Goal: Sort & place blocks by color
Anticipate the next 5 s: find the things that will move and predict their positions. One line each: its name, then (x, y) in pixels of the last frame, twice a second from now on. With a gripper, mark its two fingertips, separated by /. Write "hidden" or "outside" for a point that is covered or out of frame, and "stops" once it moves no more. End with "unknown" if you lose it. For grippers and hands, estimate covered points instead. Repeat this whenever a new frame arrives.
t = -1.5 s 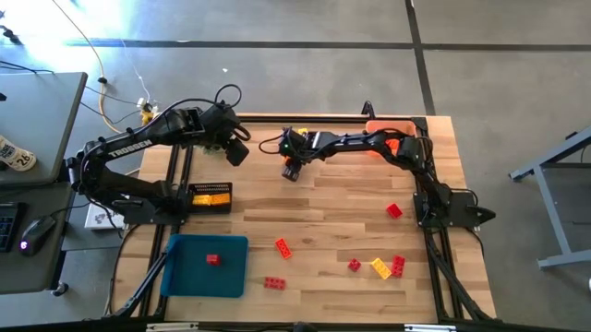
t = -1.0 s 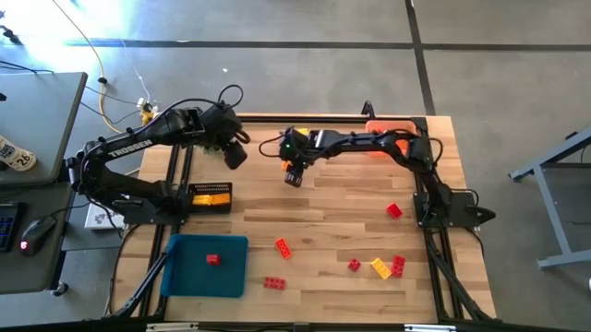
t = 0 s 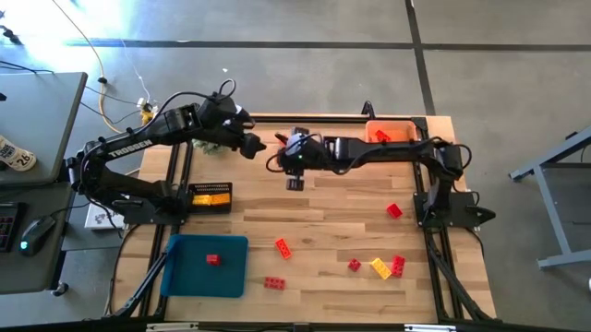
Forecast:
small yellow block: hidden hidden hidden (268, 149) (266, 149) (249, 159) hidden hidden hidden hidden hidden
robot's left gripper: (259, 143)/(266, 147) (260, 144)/(267, 148) (263, 146)/(269, 150) (264, 148)/(269, 152) (266, 149)/(267, 151) (248, 157)/(250, 160) (224, 180)/(226, 184) (217, 196)/(219, 199) (213, 198)/(216, 203) stops
robot's right gripper: (280, 163)/(281, 155) (273, 160)/(275, 152) (269, 158)/(270, 150) (266, 155)/(268, 147) (266, 154)/(269, 146) (271, 161)/(274, 146) (276, 155)/(280, 140) (286, 151)/(291, 138) (292, 186)/(298, 175) (297, 208)/(303, 196) (328, 211)/(334, 198)

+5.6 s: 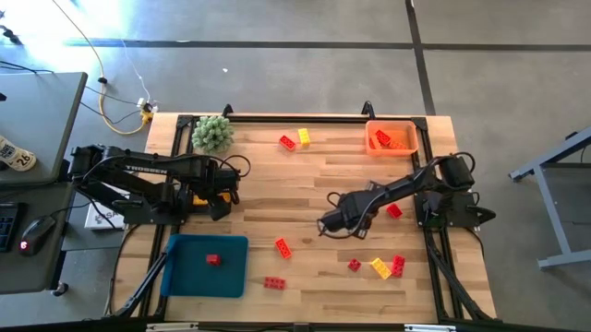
small red block: (354, 265) (354, 265) hidden hidden hidden hidden hidden hidden hidden (286, 177) (286, 174)
robot's left gripper: (212, 196)/(217, 205) (215, 196)/(219, 205) (223, 196)/(228, 204) (225, 197)/(230, 205) (225, 197)/(230, 205) (225, 197)/(230, 205) (226, 197)/(230, 205) (237, 192)/(240, 201) (260, 178)/(261, 189) (276, 171)/(278, 183) (282, 167)/(284, 179)
robot's right gripper: (368, 214)/(373, 202) (360, 240)/(368, 230) (351, 261)/(359, 250) (350, 268)/(357, 256) (352, 269)/(359, 257) (354, 266)/(358, 260) (335, 249)/(338, 243) (313, 226)/(315, 221) (297, 206)/(298, 201) (287, 186)/(287, 182) (284, 182)/(284, 178)

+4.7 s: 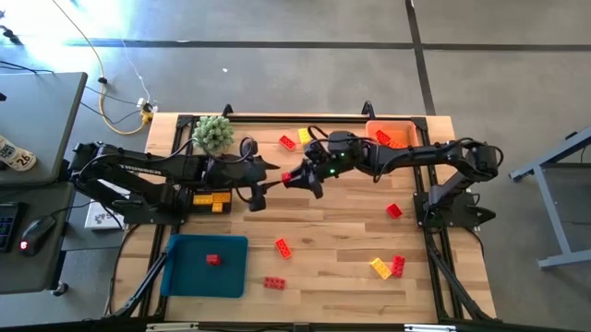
small red block: (286, 177) (286, 172) (286, 168) (285, 165) (284, 164) (284, 164) (284, 164) (283, 164) (275, 176) (262, 192) (241, 221)
robot's left gripper: (280, 169)/(282, 181) (283, 167)/(285, 179) (286, 164)/(288, 177) (285, 161)/(288, 179) (288, 160)/(290, 178) (286, 156)/(289, 171) (287, 160)/(288, 168) (285, 161)/(286, 169) (280, 166)/(282, 174) (265, 187)/(265, 194) (244, 217)/(243, 224)
robot's right gripper: (285, 184)/(285, 179) (283, 178)/(283, 174) (285, 175)/(284, 171) (284, 170)/(284, 167) (282, 169)/(283, 166) (281, 168)/(283, 165) (281, 169)/(283, 165) (281, 167)/(283, 162) (283, 156)/(285, 151) (289, 148)/(292, 142) (304, 176)/(308, 170)

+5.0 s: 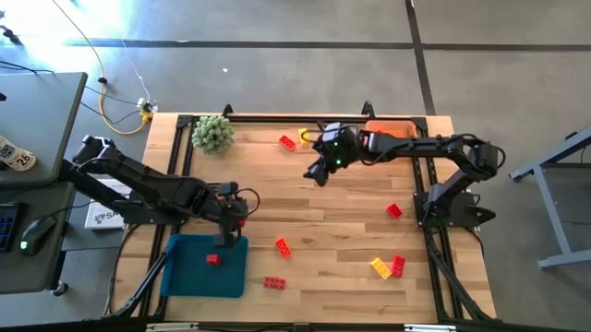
small red block: (241, 221) hidden (211, 257) (211, 258) (211, 258) (211, 258) (211, 258) (211, 257) (211, 257) (211, 257) hidden
robot's left gripper: (244, 217)/(243, 224) (226, 234)/(225, 241) (209, 245)/(208, 252) (205, 248)/(204, 258) (204, 248)/(205, 258) (204, 249)/(205, 259) (203, 247)/(205, 261) (204, 247)/(206, 261) (204, 246)/(206, 260) (206, 245)/(207, 259) (211, 240)/(212, 254)
robot's right gripper: (304, 176)/(308, 170) (329, 201)/(335, 192) (350, 211)/(356, 202) (373, 227)/(379, 217) (386, 258)/(393, 249) (379, 274)/(387, 265) (376, 272)/(384, 263) (378, 274)/(387, 264) (379, 277)/(389, 267) (382, 276)/(387, 271) (369, 266)/(374, 261)

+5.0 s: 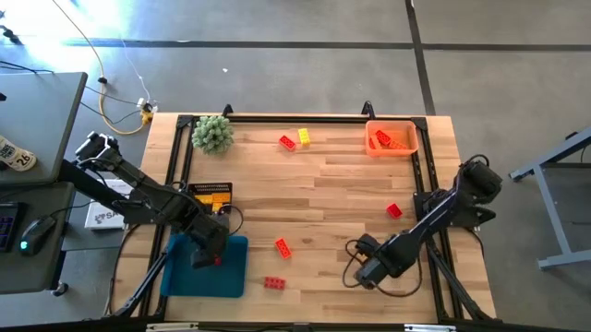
long yellow block: hidden hidden (320, 218) (306, 194) (297, 168) (295, 165) (292, 163) (289, 160) stops
robot's left gripper: (211, 240)/(212, 254) (219, 230)/(220, 244) (251, 218)/(253, 229) (279, 184)/(283, 192) (279, 162)/(285, 168) (281, 157)/(286, 163) (282, 154)/(288, 160) (278, 153)/(285, 159) (284, 160)/(291, 166) (288, 157)/(294, 163) (290, 158)/(292, 161)
robot's right gripper: (369, 266)/(374, 261) (347, 247)/(350, 241) (326, 227)/(327, 221) (310, 201)/(311, 195) (300, 174)/(301, 167) (299, 152)/(302, 145) (299, 157)/(302, 150) (294, 166)/(297, 159) stops

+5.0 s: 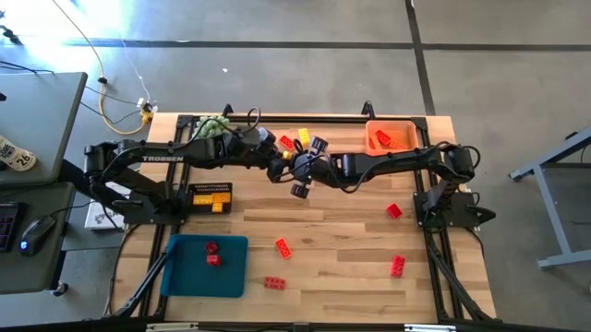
long yellow block: (286, 160) (284, 161) (266, 172) (248, 181) hidden hidden hidden hidden (206, 207) stops
robot's left gripper: (290, 158)/(292, 161) (288, 159)/(290, 162) (274, 172)/(276, 175) (238, 186)/(240, 189) (214, 193)/(217, 197) (204, 197)/(206, 201) (204, 197)/(206, 203) (203, 197)/(207, 206) (220, 187)/(224, 197) (240, 172)/(245, 182) (239, 167)/(246, 177)
robot's right gripper: (292, 166)/(295, 159) (294, 172)/(299, 160) (303, 176)/(308, 165) (303, 176)/(308, 165) (303, 176)/(308, 165) (302, 176)/(308, 165) (304, 176)/(309, 165) (308, 177)/(313, 166) (324, 175)/(331, 165) (356, 173)/(363, 163) (380, 178)/(388, 169)

